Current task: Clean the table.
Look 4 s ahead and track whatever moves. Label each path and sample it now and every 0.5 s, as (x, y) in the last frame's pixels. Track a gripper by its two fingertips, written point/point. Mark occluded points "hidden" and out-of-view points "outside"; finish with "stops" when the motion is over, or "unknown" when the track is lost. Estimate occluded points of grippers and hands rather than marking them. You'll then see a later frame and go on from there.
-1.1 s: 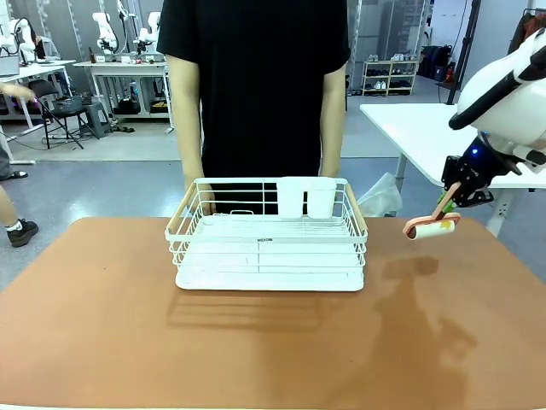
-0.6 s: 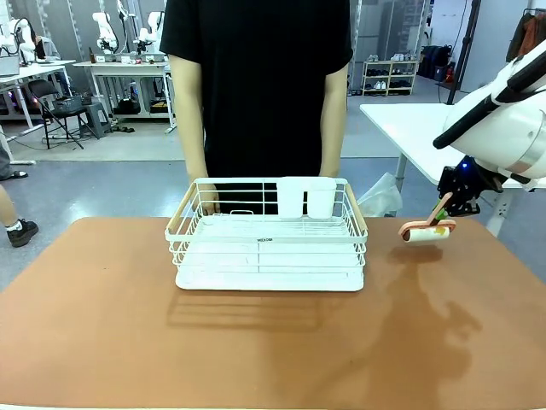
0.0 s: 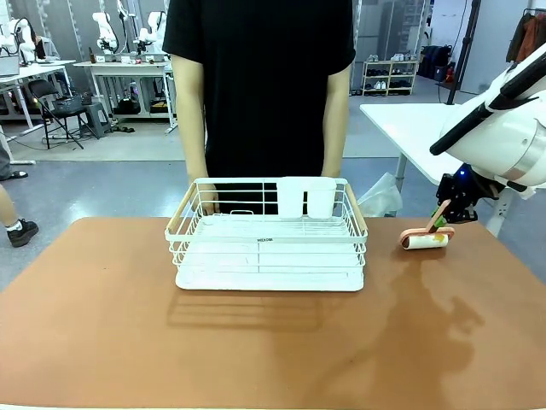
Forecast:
pink lint roller: (427, 232) (426, 236) (426, 237) (426, 237) (426, 239) (429, 246) stops
robot's right gripper: (439, 226)/(435, 215) (446, 233)/(437, 213) (456, 238)/(442, 211) (457, 237)/(443, 209) (458, 238)/(444, 209) (459, 237)/(445, 208) stops

